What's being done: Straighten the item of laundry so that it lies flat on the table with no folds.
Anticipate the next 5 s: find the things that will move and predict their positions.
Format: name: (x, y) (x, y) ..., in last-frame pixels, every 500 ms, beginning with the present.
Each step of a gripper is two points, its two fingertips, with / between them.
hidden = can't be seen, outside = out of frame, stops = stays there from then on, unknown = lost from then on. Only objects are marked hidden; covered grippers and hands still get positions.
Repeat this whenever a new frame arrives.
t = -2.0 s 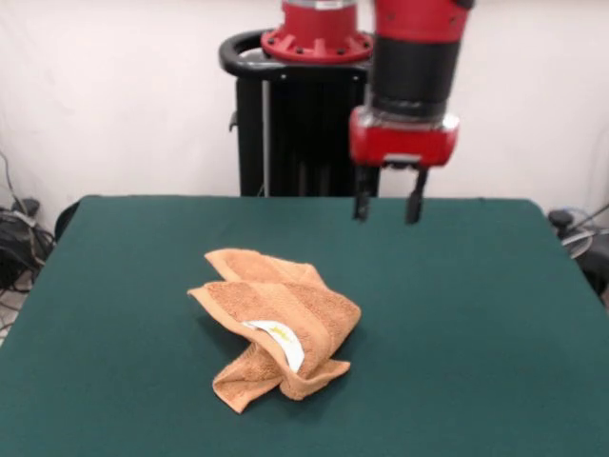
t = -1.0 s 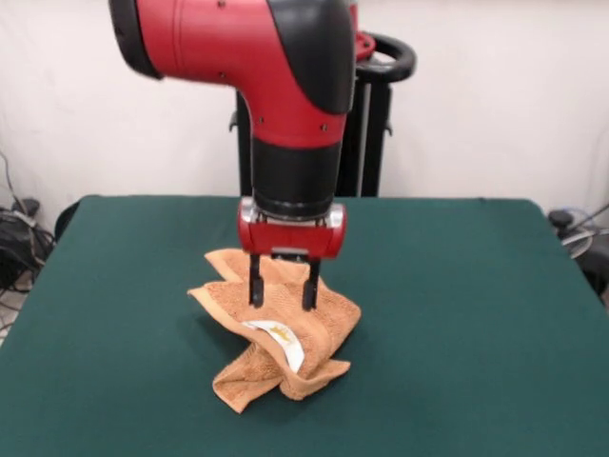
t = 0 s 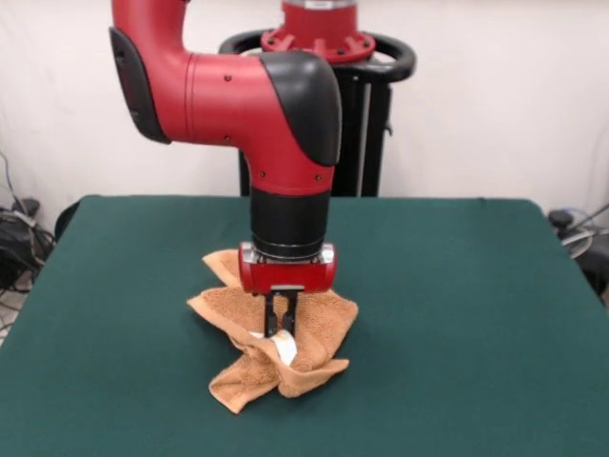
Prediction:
gripper: (285, 337)/(281, 338) (289, 320)/(289, 320) (320, 261)/(320, 261) (400, 184)/(400, 184) (442, 172)/(442, 172) (385, 218)/(356, 217) (296, 255)/(264, 251) (257, 292)/(226, 288) (257, 305)/(227, 303) (255, 309)/(244, 309) (263, 300)/(263, 300)

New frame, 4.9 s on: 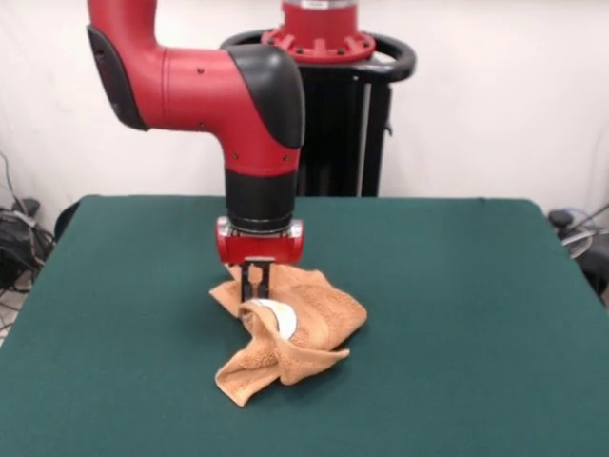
orange towel: (286, 325) (293, 316) (318, 297) (361, 285) (430, 260) (464, 246) stops
gripper: (259, 304)/(259, 304) (286, 261)/(286, 261) (336, 225)/(336, 225) (411, 209)/(411, 209) (489, 172)/(489, 172) (519, 142)/(519, 142) (496, 195)/(494, 195) (498, 212)/(472, 206) (501, 189)/(474, 182) (511, 190)/(483, 182) (499, 228)/(470, 220)

